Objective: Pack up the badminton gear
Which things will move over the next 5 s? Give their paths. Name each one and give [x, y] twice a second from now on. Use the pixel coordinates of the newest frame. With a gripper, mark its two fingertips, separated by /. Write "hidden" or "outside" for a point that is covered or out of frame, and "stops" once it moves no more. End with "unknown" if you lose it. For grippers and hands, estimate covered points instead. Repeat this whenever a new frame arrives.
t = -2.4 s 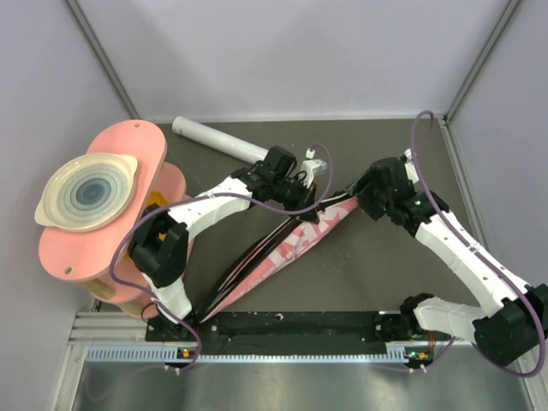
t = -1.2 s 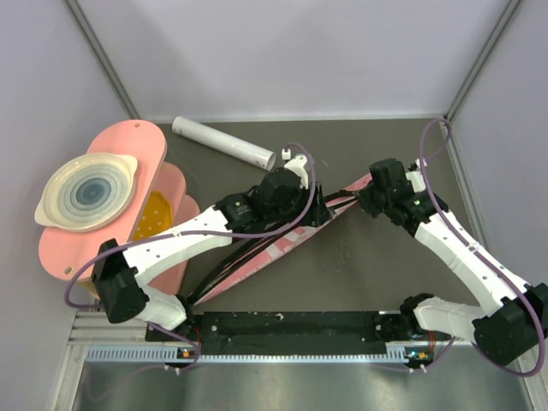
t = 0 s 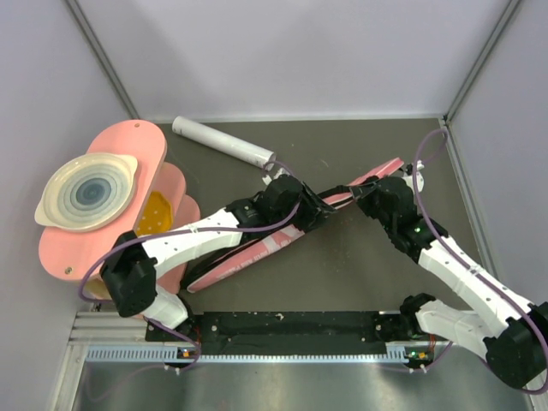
pink badminton racket bag: [292, 226] [294, 224] [297, 222] [299, 221] [309, 215] [330, 210] [329, 209] [326, 212] [331, 216] [334, 220] [334, 222]
robot's left gripper: [327, 219]/[335, 211] [332, 216]/[338, 210] [338, 211]/[341, 208] [340, 208]/[340, 208] [318, 218]/[318, 218] [273, 240]/[273, 240] [274, 240]/[288, 245] [287, 212]/[304, 224] [253, 235]/[272, 243] [252, 261]/[265, 263] [248, 266]/[251, 266]
robot's right gripper: [354, 189]/[354, 189] [356, 190]/[356, 190] [358, 189]/[359, 189] [360, 188]/[360, 189] [371, 186]/[371, 186] [396, 178]/[396, 178] [396, 174]/[396, 174] [391, 171]/[391, 171] stops

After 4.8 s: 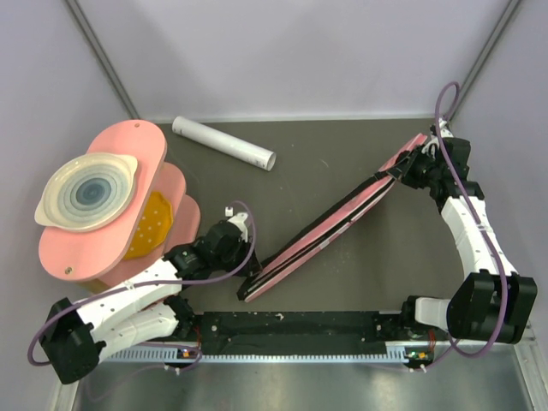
robot's left gripper: [257, 268]/[261, 268] [236, 268]/[250, 269] [274, 240]/[292, 249] [306, 242]/[315, 251] [310, 246]/[310, 246] [306, 240]/[306, 240] [304, 238]/[304, 238] [306, 238]/[306, 238] [308, 239]/[308, 239] stops
robot's right gripper: [391, 171]/[391, 171] [390, 171]/[390, 171] [390, 171]/[390, 171] [388, 170]/[389, 171] [374, 174]/[385, 179] [347, 209]/[359, 215] [338, 213]/[345, 220] [336, 209]/[340, 214] [334, 210]/[337, 213] [337, 213]/[337, 213] [335, 210]/[335, 210]

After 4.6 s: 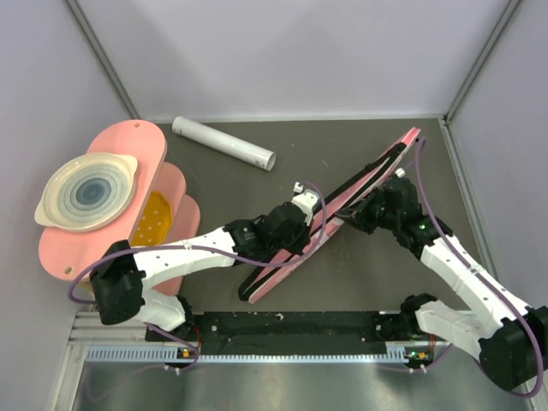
pink badminton racket bag: [332, 218] [329, 217] [327, 217] [329, 217] [330, 213] [335, 202] [337, 198] [339, 194] [313, 193] [299, 197] [324, 203]
robot's left gripper: [308, 240]/[308, 240] [302, 231]/[315, 238] [318, 189]/[336, 194] [342, 191]/[347, 192] [348, 189]/[348, 189] [343, 181]/[343, 181] [342, 174]/[342, 174] [338, 172]/[338, 172] [315, 168]/[315, 168] [312, 173]/[312, 173] [338, 196]/[347, 206]
robot's right gripper: [338, 213]/[338, 213] [332, 209]/[332, 209] [328, 209]/[328, 209] [329, 210]/[329, 210] [316, 226]/[316, 226] [276, 258]/[276, 258] [251, 291]/[251, 291] [248, 299]/[251, 294] [297, 269]/[316, 250] [354, 227]/[379, 230] [378, 216]/[404, 222]

